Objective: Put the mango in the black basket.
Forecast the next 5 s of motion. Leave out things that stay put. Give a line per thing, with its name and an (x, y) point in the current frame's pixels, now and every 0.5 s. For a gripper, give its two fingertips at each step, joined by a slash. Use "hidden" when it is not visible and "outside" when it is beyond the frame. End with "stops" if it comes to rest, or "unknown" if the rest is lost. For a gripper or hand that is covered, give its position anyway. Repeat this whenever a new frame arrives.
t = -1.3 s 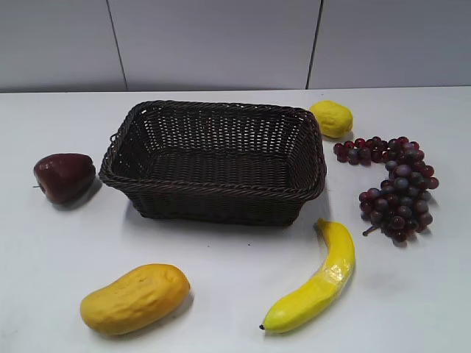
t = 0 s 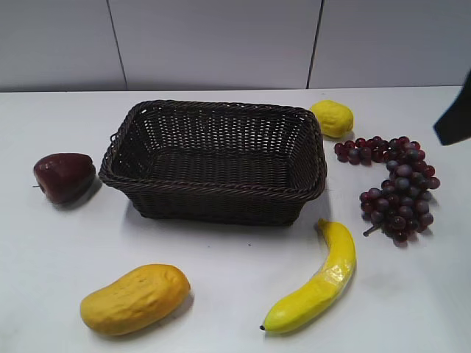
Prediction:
orange-yellow mango: (135, 299) (135, 299) (135, 299) (135, 299) (125, 278) (113, 250) (151, 175) (209, 105) (214, 139) (203, 158) (203, 156)
robot's right gripper: (446, 130)/outside (267, 181)/(291, 144) (159, 303)/(146, 247) (130, 317)/(118, 264) (144, 327)/(132, 279) (135, 316)/(127, 268) (124, 169)/(136, 121) (207, 107)/(226, 78) (209, 153)/(228, 126) (211, 130)/(238, 108) (349, 75)/(386, 69)

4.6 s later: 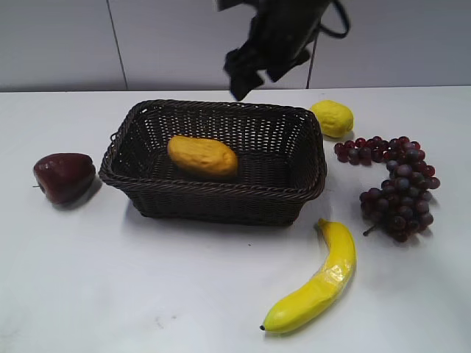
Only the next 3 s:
robot's right gripper: (240, 96)/(271, 80) (378, 75)/(417, 72) outside outside outside outside outside

